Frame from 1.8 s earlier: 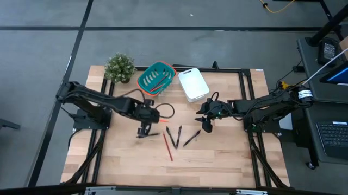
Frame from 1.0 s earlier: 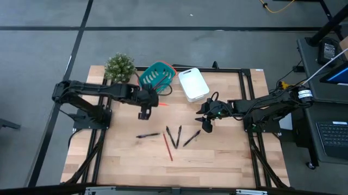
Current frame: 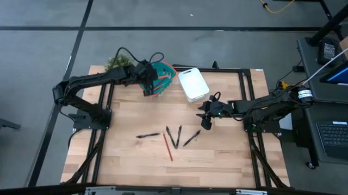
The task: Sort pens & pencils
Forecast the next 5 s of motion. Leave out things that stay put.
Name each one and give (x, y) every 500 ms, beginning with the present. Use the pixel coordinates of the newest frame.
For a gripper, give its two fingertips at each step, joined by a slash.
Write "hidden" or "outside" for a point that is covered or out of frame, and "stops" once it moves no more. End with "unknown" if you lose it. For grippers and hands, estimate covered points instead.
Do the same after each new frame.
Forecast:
robot's left gripper: (154, 79)/(155, 79) (153, 77)/(154, 78) (151, 79)/(152, 79) (154, 78)/(154, 78) (154, 80)/(154, 81) (156, 81)/(156, 82) (155, 80)/(156, 82) (161, 89)/(161, 92) (166, 109)/(165, 112) (164, 126)/(161, 128) (168, 133)/(165, 135)

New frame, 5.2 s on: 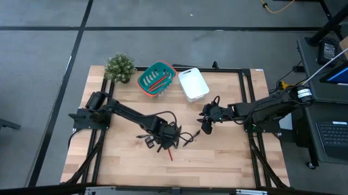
red pencil: (168, 147) (168, 147) (168, 147) (168, 147) (169, 147) (170, 146) (169, 144) (169, 141) (168, 137) (168, 130) (168, 117)
robot's left gripper: (167, 137)/(164, 139) (169, 142)/(166, 144) (168, 143)/(165, 145) (167, 144)/(165, 145) (167, 144)/(166, 145) (166, 144)/(166, 144) (166, 144)/(166, 144) (166, 139)/(166, 139) (164, 132)/(164, 132) (162, 128)/(162, 128) (167, 116)/(167, 116)

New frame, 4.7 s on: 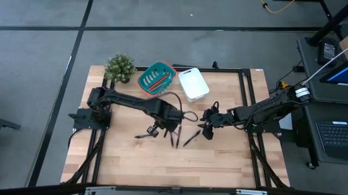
red pencil: (169, 127) (168, 110) (165, 96) (158, 85) stops
robot's left gripper: (164, 124)/(164, 124) (167, 110)/(166, 110) (162, 93)/(162, 93) (156, 81)/(156, 81) (154, 78)/(154, 78) (154, 88)/(154, 88) (155, 101)/(155, 101) (152, 110)/(152, 110) (151, 114)/(151, 115) stops
robot's right gripper: (198, 126)/(200, 121) (198, 126)/(200, 121) (198, 126)/(201, 121) (198, 126)/(201, 122) (198, 126)/(201, 121) (198, 123)/(200, 118) (194, 124)/(195, 118) (193, 129)/(193, 123) (190, 141)/(188, 135) (194, 144)/(192, 138) (193, 140)/(193, 139)

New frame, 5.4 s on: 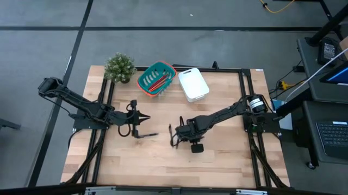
black pen: (192, 139) hidden hidden hidden (195, 81) (195, 84) (194, 87) (194, 88) (194, 90) (194, 90) hidden
robot's right gripper: (192, 138)/(192, 138) (188, 121)/(188, 120) (191, 92)/(191, 91) (192, 84)/(192, 83) (194, 80)/(194, 80) (194, 84)/(194, 84) (193, 88)/(194, 87) (192, 89)/(193, 88) (193, 85)/(195, 81) (186, 96)/(188, 92) (181, 110)/(185, 106)

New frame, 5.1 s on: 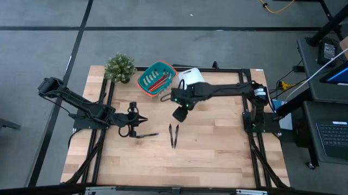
black pen: (176, 136) (176, 136) (176, 136) (176, 136) (176, 136) (179, 136) (181, 136) (184, 133) (183, 129) hidden hidden
robot's left gripper: (148, 119)/(148, 120) (147, 119)/(147, 120) (147, 123)/(147, 124) (145, 128)/(145, 129) (145, 131)/(144, 131) stops
robot's right gripper: (181, 113)/(184, 109) (177, 131)/(181, 127) (175, 136)/(179, 133) (175, 136)/(179, 133) (178, 136)/(182, 134) (181, 138)/(183, 136) (182, 137)/(182, 136) (183, 134)/(183, 133) (181, 126)/(182, 125) (182, 122)/(182, 122) (182, 126)/(183, 125)

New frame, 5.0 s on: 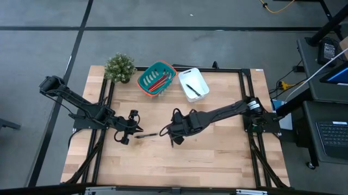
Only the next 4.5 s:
black pen: hidden hidden hidden hidden (187, 122) (187, 122) (187, 119) (186, 115) (190, 107) (195, 104)
robot's right gripper: (182, 126)/(183, 125) (184, 131)/(188, 126) (185, 126)/(189, 121) (185, 127)/(189, 123) (187, 127)/(189, 124) (188, 125)/(188, 125) (187, 123)/(188, 123) (187, 118)/(188, 118) (190, 108)/(190, 107) (195, 104)/(196, 103)

